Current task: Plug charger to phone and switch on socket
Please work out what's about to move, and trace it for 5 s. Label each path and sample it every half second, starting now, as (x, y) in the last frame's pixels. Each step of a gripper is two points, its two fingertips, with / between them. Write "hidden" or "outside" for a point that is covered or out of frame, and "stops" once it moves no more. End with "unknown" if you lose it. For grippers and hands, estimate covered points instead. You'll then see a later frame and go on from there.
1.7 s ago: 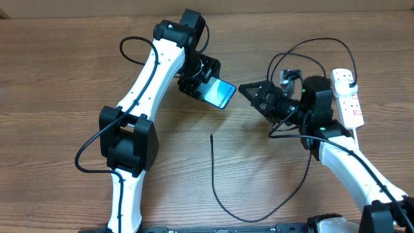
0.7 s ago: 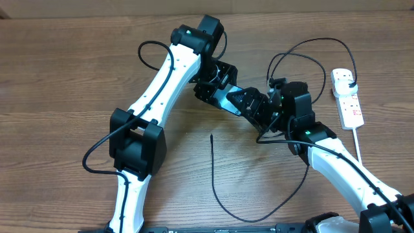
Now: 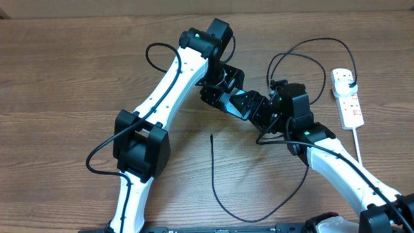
Galaxy smartphone with blue screen: (234, 102) (236, 104) (238, 105) (240, 106) (240, 106) (241, 106) (241, 106) (241, 106) (242, 106) (244, 107) (245, 108)
robot's right gripper: (232, 100)/(245, 112) (233, 100)/(246, 111) (235, 102)/(244, 110) (237, 104)/(242, 108) (239, 104)/(242, 107) (240, 104)/(242, 106) (241, 104)/(242, 105) (241, 105)/(241, 105) (241, 105)/(241, 105) stops

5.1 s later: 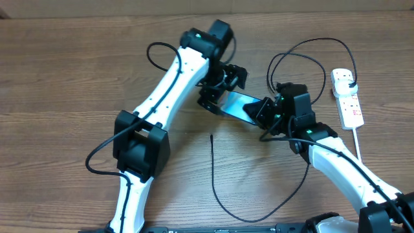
Galaxy smartphone with blue screen: (245, 108) (254, 92) (259, 80) (260, 70) stops
robot's left gripper: (221, 112)/(240, 87) (204, 87)/(223, 61) (220, 69)/(236, 41) (243, 71)/(262, 44) (246, 71)/(264, 43) (247, 69)/(263, 40) (251, 62)/(259, 47) (253, 60)/(258, 50) stops
robot's right gripper: (248, 108)/(248, 108) (265, 97)/(265, 97) (265, 73)/(265, 73) (265, 72)/(265, 72) (265, 69)/(265, 69) stops

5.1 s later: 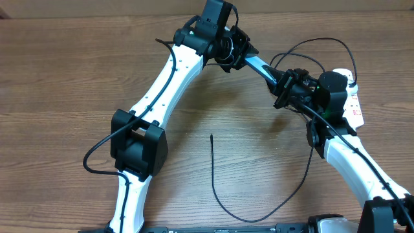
Galaxy smartphone with blue screen: (260, 67) (260, 67) (260, 66) (260, 66) (254, 64) (246, 61) (238, 58) (210, 70) (197, 89) (197, 84) (198, 72)
robot's left gripper: (252, 59)/(257, 51) (252, 58)/(256, 52) (253, 57)/(255, 54) (254, 55)/(255, 54) (254, 56)/(254, 55) (252, 55)/(252, 54) (234, 47)/(234, 47) (195, 54)/(195, 54) (202, 75)/(202, 75) (213, 66)/(214, 66) (209, 49)/(209, 49)
robot's right gripper: (262, 70)/(262, 70) (262, 70)/(262, 70) (262, 70)/(262, 70) (263, 69)/(263, 69) (262, 69)/(261, 72) (263, 63)/(256, 79) (269, 56)/(255, 86) (268, 73)/(268, 99) (267, 84)/(277, 104) (258, 86)/(275, 101) (224, 109)/(250, 108)

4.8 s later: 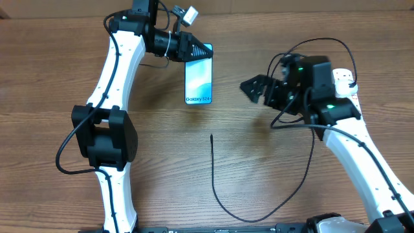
Galaxy smartphone with blue screen: (199, 74) (198, 70) (197, 67) (197, 64) (189, 59) (183, 56) stops
robot's left gripper: (211, 52)/(211, 52) (209, 46)/(209, 46) (209, 46)/(209, 46) (209, 42)/(209, 42) (199, 37)/(200, 37) (191, 34)/(191, 34) stops
robot's right gripper: (240, 89)/(263, 95) (204, 134)/(231, 126) (205, 143)/(230, 137) (203, 150)/(227, 144) (202, 152)/(221, 149) (204, 149)/(219, 147) (211, 143)/(221, 143) (213, 143)/(221, 142) (211, 139)/(223, 138) (211, 140)/(223, 140) (210, 146)/(218, 147)

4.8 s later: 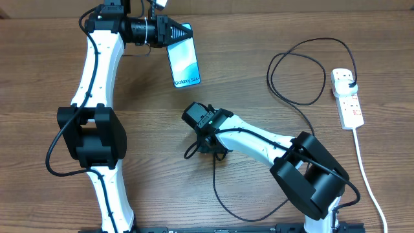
Galaxy smartphone with blue screen: (183, 56) (183, 54) (183, 52) (184, 50) (168, 43) (164, 40) (170, 34) (177, 27) (183, 23) (184, 23) (190, 24)
black charger cable: (291, 124) (291, 124) (291, 124) (291, 124) (291, 120) (287, 111) (286, 107) (286, 104) stops
robot's left gripper: (191, 33)/(191, 33) (191, 32)/(191, 32) (191, 32)/(191, 32) (190, 27)/(190, 27) (171, 19)/(171, 19) (164, 18)/(164, 18) (162, 13)/(162, 13) outside outside outside outside
robot's right gripper: (209, 146)/(219, 146) (210, 145)/(218, 146) (214, 144)/(215, 144) (215, 145)/(215, 145) (218, 134)/(218, 134) (199, 93)/(199, 93) (200, 89)/(200, 89) (205, 73)/(205, 73) (205, 68)/(205, 68) stops

